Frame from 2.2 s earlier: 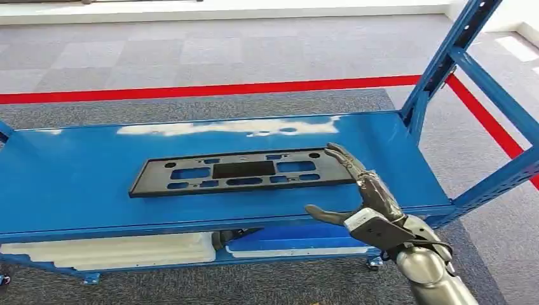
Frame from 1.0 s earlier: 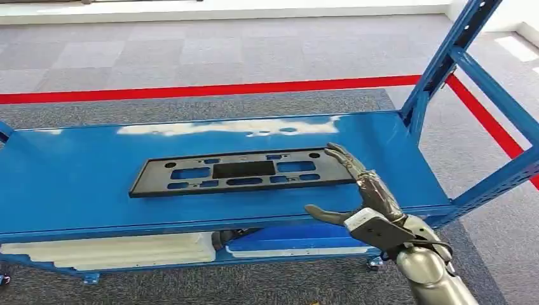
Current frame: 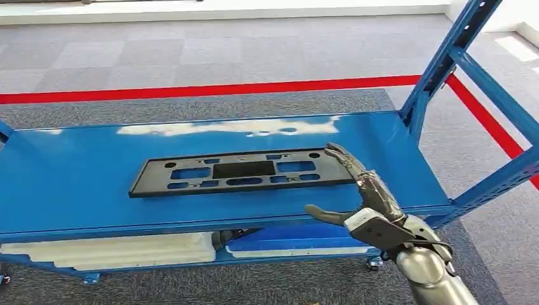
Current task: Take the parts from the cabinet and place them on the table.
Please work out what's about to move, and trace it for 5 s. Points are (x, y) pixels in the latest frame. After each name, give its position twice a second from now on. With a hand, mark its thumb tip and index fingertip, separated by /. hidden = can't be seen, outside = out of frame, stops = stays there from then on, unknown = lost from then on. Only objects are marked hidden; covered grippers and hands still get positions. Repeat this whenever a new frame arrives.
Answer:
right robot hand: (307, 208)/(326, 150) (307, 208)/(326, 150) (307, 208)/(326, 150) (307, 208)/(326, 150) (307, 208)/(326, 150) (307, 209)/(326, 150) (319, 210)/(332, 145) (383, 201)/(364, 120) (368, 192)/(355, 128) (354, 184)/(346, 136) (339, 178)/(335, 144)

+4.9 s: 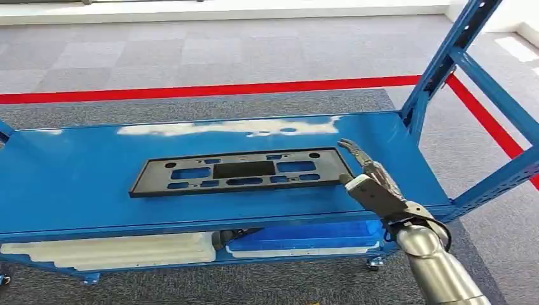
black license plate holder: (243, 172) (243, 172) (243, 172) (243, 172) (244, 171) (246, 170) (252, 163) (257, 157) (345, 104) (413, 78) (453, 83)
right robot hand: (342, 178)/(339, 142) (329, 180)/(318, 148) (316, 182)/(297, 154) (311, 182)/(290, 158) (316, 180)/(304, 158) (322, 178)/(317, 158) (329, 179)/(324, 163) (335, 180)/(332, 168) (366, 176)/(365, 160) (381, 174)/(377, 157) (378, 185)/(370, 167)

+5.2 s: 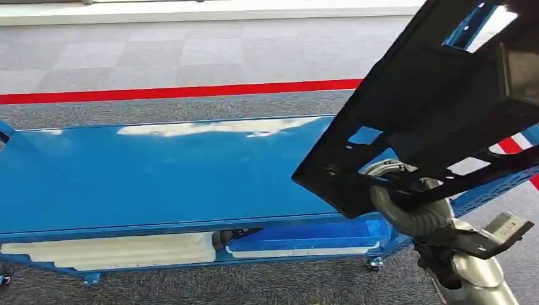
black license plate holder: (468, 87) (461, 84) (454, 82) (449, 76) (435, 79) (435, 86) (428, 103) (452, 122) (472, 137) (472, 138) (482, 144)
right robot hand: (376, 190)/(367, 171) (372, 190)/(363, 172) (368, 190)/(358, 172) (364, 187)/(354, 170) (355, 186)/(345, 169) (350, 188)/(341, 171) (344, 190)/(335, 174) (342, 195)/(334, 179) (339, 198)/(332, 182) (328, 195)/(323, 180) (331, 198)/(326, 182)

